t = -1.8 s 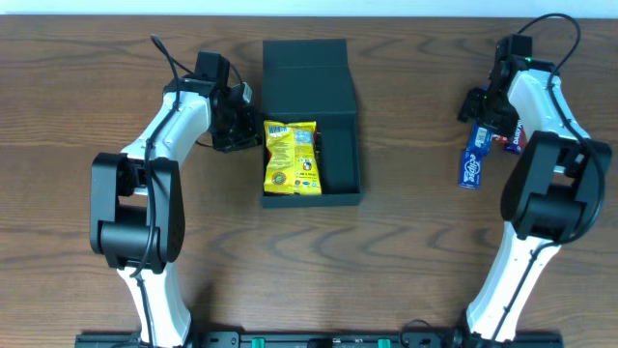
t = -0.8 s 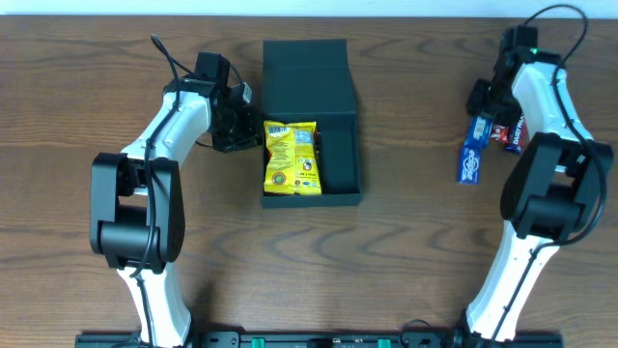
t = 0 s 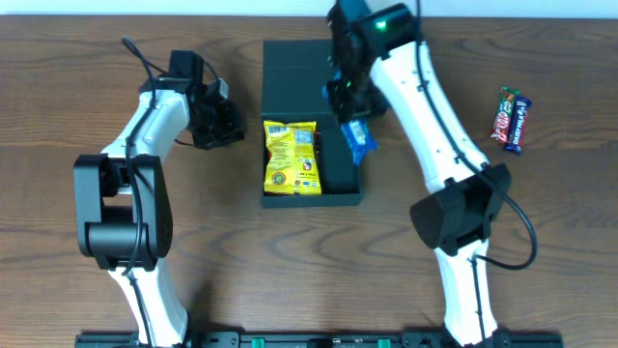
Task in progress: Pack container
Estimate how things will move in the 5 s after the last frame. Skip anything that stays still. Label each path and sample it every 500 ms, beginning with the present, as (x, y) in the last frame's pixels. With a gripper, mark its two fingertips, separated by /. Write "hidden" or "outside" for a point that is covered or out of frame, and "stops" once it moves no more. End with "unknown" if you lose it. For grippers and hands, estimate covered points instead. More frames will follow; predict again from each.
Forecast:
long blue snack pack: (350, 121) (340, 140) (332, 154) (326, 149) (329, 152) stops
robot's right gripper: (340, 123)/(358, 120) (326, 163)/(343, 159) (322, 154)/(339, 153) (317, 150)/(334, 151) (324, 159)/(340, 160) (324, 163)/(340, 163) (318, 156)/(342, 157) (366, 128)/(366, 128) (499, 104)/(519, 111) (497, 107)/(518, 117) (497, 109)/(514, 119)

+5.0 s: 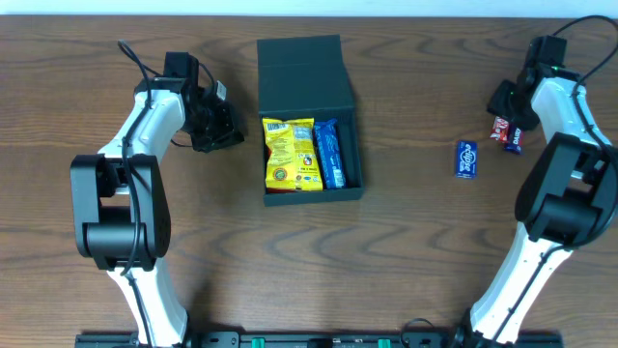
red and green KitKat bar: (505, 114) (504, 114) (502, 107) (492, 78) (463, 74) (406, 111) (350, 147) (345, 155) (352, 156) stops
robot's right gripper: (497, 109)/(514, 119) (492, 113)/(508, 122) (495, 115)/(505, 121) (501, 105)/(508, 109) (396, 83)/(404, 83) (356, 149)/(363, 148) (346, 151)/(352, 150) (343, 157)/(350, 156) (334, 146)/(359, 145) (468, 97)/(492, 105) (502, 127)/(524, 140)

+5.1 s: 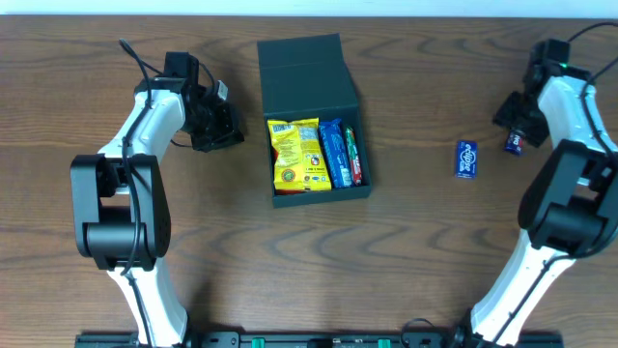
purple Dairy Milk bar: (519, 125) (519, 126) (518, 124) (517, 122) (517, 123) (486, 85) (381, 109) (349, 139) (354, 150) stops
robot's right gripper: (507, 125)/(528, 139) (504, 122)/(524, 134) (504, 122)/(522, 133) (505, 123)/(519, 131) (508, 124)/(516, 130) (489, 91)/(498, 95) (361, 115)/(372, 113) (347, 146)/(357, 145) (341, 155)/(365, 152) (353, 132)/(354, 132) (344, 140)/(344, 140)

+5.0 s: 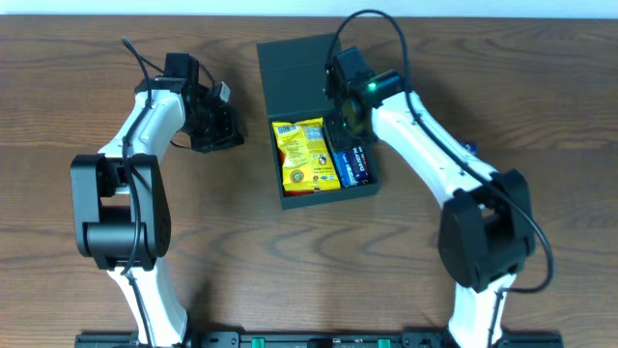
small blue Eclipse pack: (466, 159) (466, 159) (466, 159) (466, 159) (466, 159) (464, 157) (463, 157) (429, 100) (361, 121) (340, 144) (336, 150)
robot's right gripper: (344, 140)/(344, 140) (346, 148)/(346, 148) (346, 145)/(346, 145) (478, 112)/(482, 112) (461, 159)/(491, 162) (453, 162)/(473, 164) (455, 160)/(470, 161) (434, 95)/(449, 96) (346, 135)/(360, 132) (330, 154)/(353, 149) (351, 96)/(351, 96)

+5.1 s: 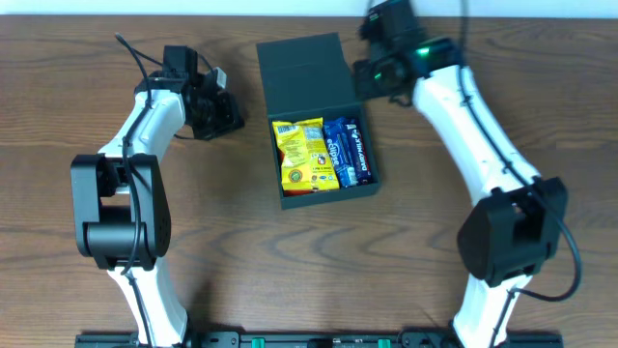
dark green lidded box: (317, 121) (317, 121) (315, 121) (310, 123) (304, 125) (302, 125) (302, 124) (303, 123) (303, 121) (303, 116) (303, 107)
long blue snack pack: (340, 153) (340, 153) (337, 153) (329, 157) (322, 160) stops
purple Dairy Milk bar: (358, 151) (358, 151) (356, 153) (347, 157) (340, 160) stops
small blue Eclipse pack: (335, 151) (335, 151) (332, 153) (324, 158) (316, 159) stops
yellow snack bag: (305, 155) (305, 155) (302, 156) (293, 158) (284, 159) stops
robot's left gripper: (242, 121)/(243, 121) (242, 108)/(243, 108) (242, 108)/(243, 108) (244, 109)/(245, 109) (252, 111)/(253, 111) (241, 102)/(241, 101) (246, 96)/(246, 95) (258, 98)/(259, 98) (268, 92)/(268, 92) (264, 52)/(264, 51) (268, 22)/(268, 21)
robot's right gripper: (370, 78)/(370, 78) (377, 106)/(377, 106) (366, 138)/(366, 138) (364, 161)/(364, 161) (360, 147)/(360, 147) (362, 103)/(362, 103) (364, 103)/(364, 103) (344, 106)/(344, 106) (339, 97)/(339, 97) (336, 77)/(336, 77) (340, 50)/(340, 50)

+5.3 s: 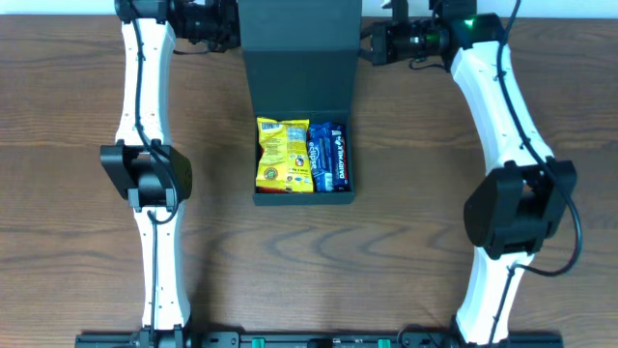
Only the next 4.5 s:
dark green lidded box: (302, 102) (302, 130) (302, 135) (303, 152) (303, 159) stops
robot's left gripper: (270, 30)/(270, 30) (271, 51)/(272, 51) (269, 52)/(269, 52) (267, 50)/(268, 50) (242, 48)/(277, 53) (231, 53)/(272, 48) (225, 51)/(267, 46) (155, 25)/(234, 38) (70, 163)/(153, 168) (129, 226)/(187, 224)
robot's right gripper: (347, 45)/(347, 45) (346, 80)/(346, 80) (363, 72)/(363, 72) (387, 36)/(387, 36) (366, 53)/(414, 28) (374, 50)/(424, 26) stops

